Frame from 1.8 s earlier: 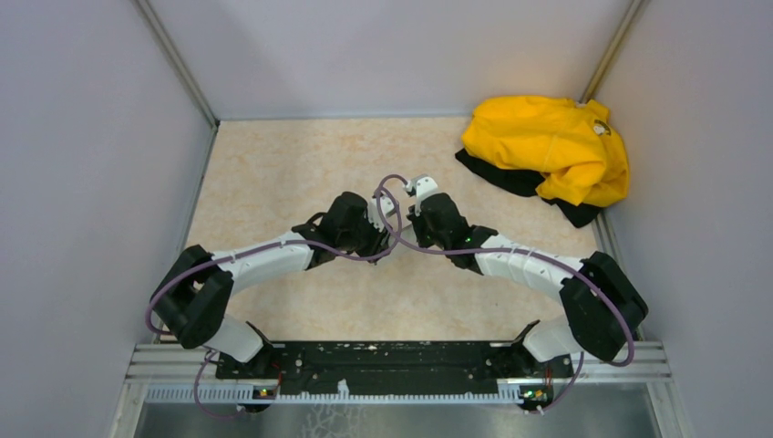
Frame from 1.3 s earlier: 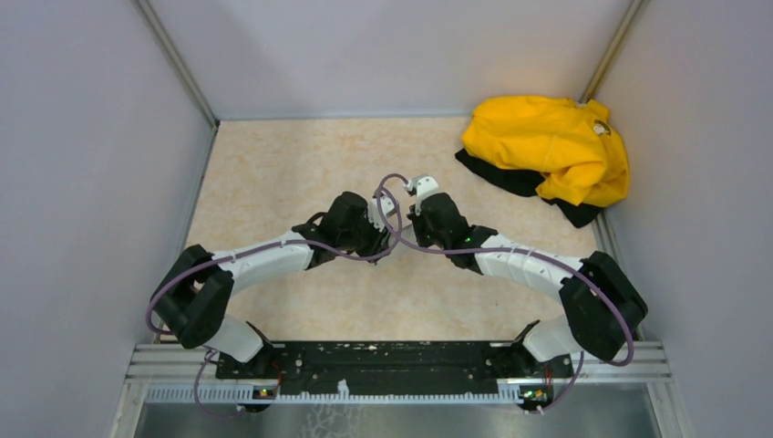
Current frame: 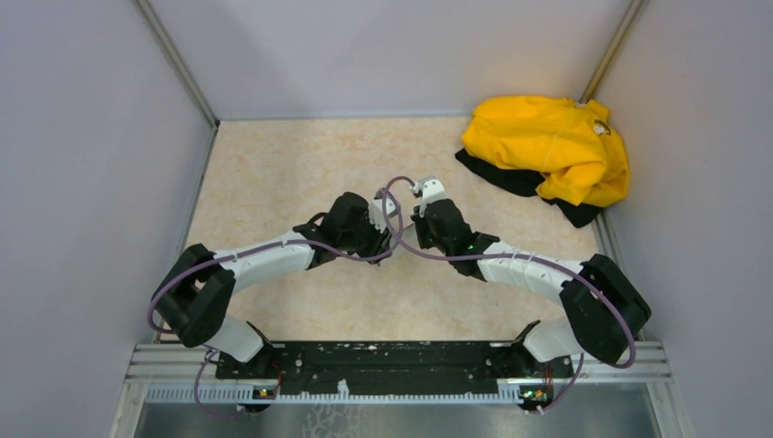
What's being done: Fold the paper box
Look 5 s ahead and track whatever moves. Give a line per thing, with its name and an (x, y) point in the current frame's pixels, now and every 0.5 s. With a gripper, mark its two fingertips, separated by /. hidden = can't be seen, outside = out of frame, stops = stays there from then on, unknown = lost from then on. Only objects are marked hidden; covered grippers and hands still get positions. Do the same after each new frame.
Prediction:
robot's right gripper: (418, 225)/(419, 225) (421, 228)/(422, 228) (423, 229)/(425, 228) (422, 229)/(426, 227) (419, 227)/(425, 224) (416, 225)/(421, 222) (417, 221)/(418, 221) (422, 223)/(422, 223) (430, 229)/(431, 228) (433, 230)/(435, 229) (431, 228)/(449, 223)

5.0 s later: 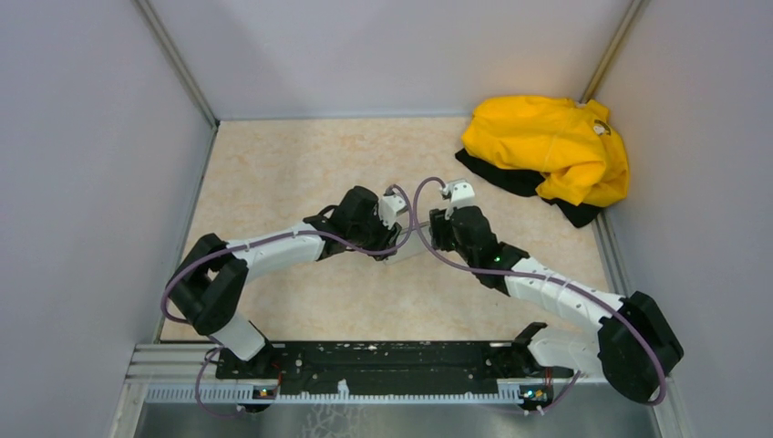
white paper box: (408, 242) (409, 242) (408, 237) (405, 230) (403, 223) (403, 223) (403, 226) (407, 234) (411, 245) (414, 254) (414, 254)
robot's left gripper: (388, 242)/(396, 251) (389, 242)/(397, 251) (389, 241)/(397, 249) (394, 237)/(401, 245) (385, 224)/(393, 232) (386, 221)/(394, 229) (387, 221)/(395, 230) (368, 197)/(380, 205) (338, 204)/(353, 207) (356, 239)/(356, 239) (378, 251)/(378, 251)
robot's right gripper: (432, 227)/(449, 222) (428, 204)/(445, 201) (421, 216)/(430, 214) (428, 221)/(437, 219) (430, 228)/(439, 226) (435, 218)/(450, 216) (431, 189)/(446, 189) (413, 195)/(424, 194) (419, 219)/(429, 218) (426, 223)/(437, 221) (433, 226)/(445, 224)

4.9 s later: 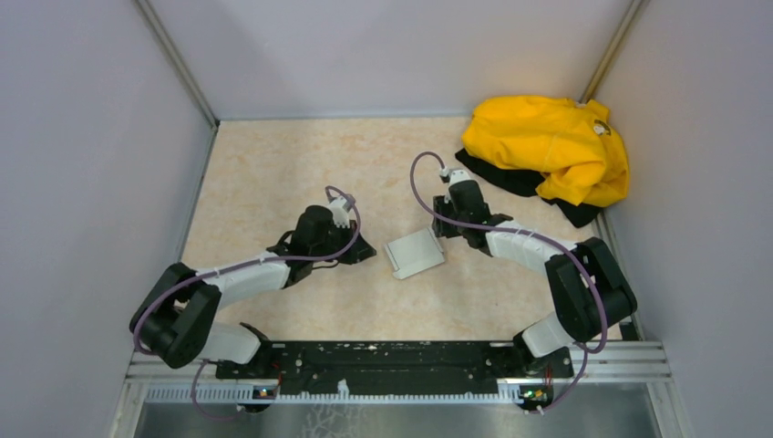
robot's left gripper: (376, 251)/(376, 251) (375, 258)/(390, 260) (379, 260)/(395, 263) (384, 264)/(399, 267) (387, 268)/(403, 270) (391, 266)/(406, 269) (393, 265)/(408, 268) (393, 265)/(408, 267) (391, 262)/(407, 265) stops
robot's right gripper: (434, 225)/(445, 223) (430, 241)/(449, 238) (428, 238)/(446, 237) (425, 242)/(443, 240) (425, 245)/(442, 244) (423, 244)/(440, 243) (424, 248)/(441, 247) stops

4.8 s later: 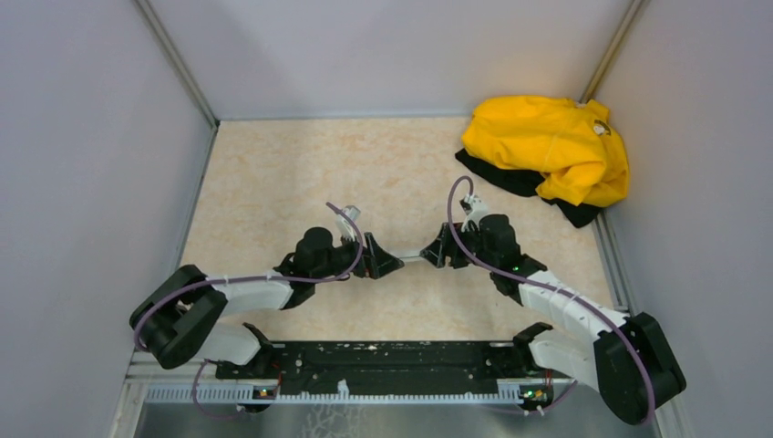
robot's left gripper: (387, 259)/(403, 263) (385, 261)/(402, 264) (384, 260)/(401, 263) (382, 259)/(399, 260) (379, 257)/(395, 256) (370, 251)/(386, 250) (358, 244)/(375, 243) (361, 245)/(377, 244) stops
robot's right gripper: (421, 252)/(438, 249) (419, 251)/(436, 249) (419, 253)/(436, 250) (419, 255)/(436, 253) (417, 258)/(434, 255) (422, 263)/(440, 259) (427, 238)/(435, 233) (421, 244)/(425, 241) (420, 252)/(423, 249) stops

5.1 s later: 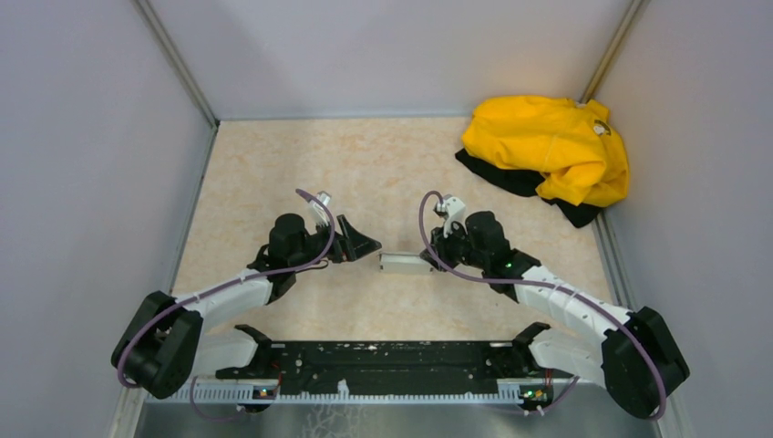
white paper box: (406, 263) (410, 269) (411, 268) (412, 267) (412, 268) (411, 268) (409, 271) (409, 276) stops
robot's left gripper: (365, 245)/(380, 244) (365, 242)/(381, 242) (362, 243)/(370, 245) (370, 290)/(373, 290) (360, 286)/(366, 285) (378, 276)/(383, 275) (376, 269)/(381, 267) (372, 256)/(376, 255) (351, 241)/(363, 236) (342, 243)/(356, 238) (341, 243)/(355, 238)
robot's right gripper: (421, 254)/(425, 251) (416, 248)/(432, 236) (431, 233)/(449, 227) (452, 248)/(465, 247) (443, 253)/(454, 252) (439, 250)/(451, 248) (435, 260)/(446, 258) (447, 271)/(461, 269) (437, 243)/(455, 235) (414, 292)/(426, 273) (417, 280)/(430, 261)

